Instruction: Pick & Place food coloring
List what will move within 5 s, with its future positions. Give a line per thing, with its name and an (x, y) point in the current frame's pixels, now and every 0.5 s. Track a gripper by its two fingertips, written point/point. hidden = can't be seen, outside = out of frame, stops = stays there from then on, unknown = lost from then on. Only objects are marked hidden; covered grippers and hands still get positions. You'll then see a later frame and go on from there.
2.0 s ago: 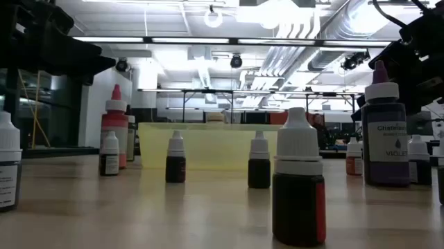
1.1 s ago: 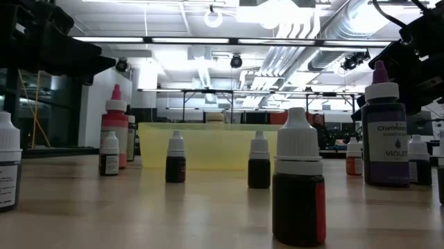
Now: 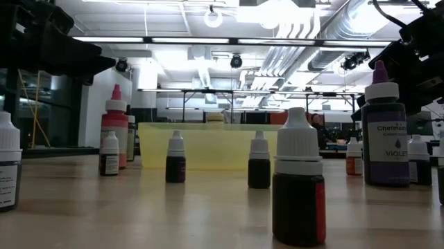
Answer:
left gripper: (115, 62)/(101, 50) (115, 62)/(101, 50) (115, 62)/(101, 50) (115, 61)/(101, 49) (115, 61)/(101, 48) (116, 63)/(102, 46) (110, 57)/(98, 36) (95, 36)/(83, 14) (101, 37)/(91, 20) (124, 71)/(119, 65) (127, 92)/(123, 90)

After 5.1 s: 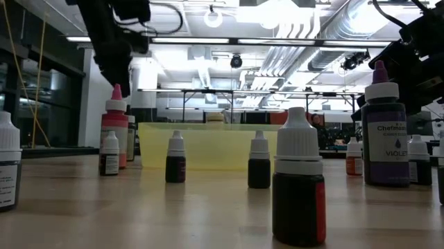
left gripper: (128, 96)/(123, 95) (131, 112)/(123, 111) (130, 119)/(123, 118) (130, 120)/(124, 119) (129, 118)/(126, 118) (129, 118)/(126, 118) (128, 110)/(125, 110) outside outside outside outside

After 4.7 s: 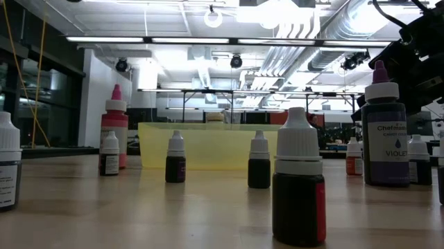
large dark bottle with black tip: hidden (187, 37) (211, 58) (244, 92) (253, 117) (261, 138) stops
left gripper: outside (178, 26)/(181, 21) (203, 46)/(207, 43) (240, 78)/(244, 77) (250, 102)/(253, 102) (257, 122)/(260, 122) (258, 122)/(261, 122) (258, 121)/(261, 121) (257, 121)/(261, 120) (255, 116)/(260, 115) (250, 93)/(254, 92)

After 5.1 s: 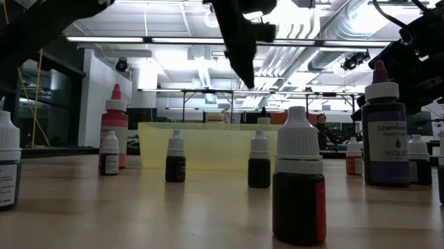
left gripper: (248, 89)/(253, 88) outside outside outside outside (352, 70)/(368, 57) (362, 81)/(383, 71) (373, 93)/(397, 84) (377, 99)/(397, 95) (378, 98)/(398, 91) (379, 98)/(395, 95)

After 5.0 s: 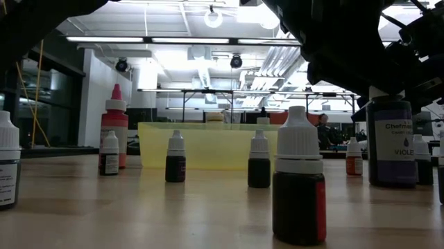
large violet food coloring bottle: (390, 129) (384, 125) (340, 67) (280, 15) (237, 1) (237, 13) (247, 89) (258, 114) (265, 128) (268, 135) (268, 136)
left gripper: (379, 98)/(395, 95) (374, 95)/(390, 92) (331, 40)/(344, 35) outside outside outside (243, 71)/(250, 68) (255, 96)/(261, 94) (262, 110)/(269, 109) (266, 117)/(274, 117) (268, 113)/(275, 112)

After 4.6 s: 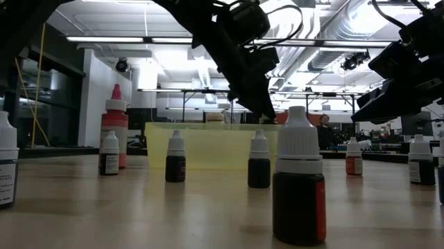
left gripper: (267, 118)/(275, 118) (268, 112)/(275, 110) (269, 105)/(276, 102) (268, 98)/(275, 93) (253, 48)/(259, 42) (196, 29)/(202, 29) (183, 40)/(192, 39) (223, 55)/(231, 52) (298, 74)/(304, 66) (340, 94)/(345, 89) (354, 118)/(361, 114)

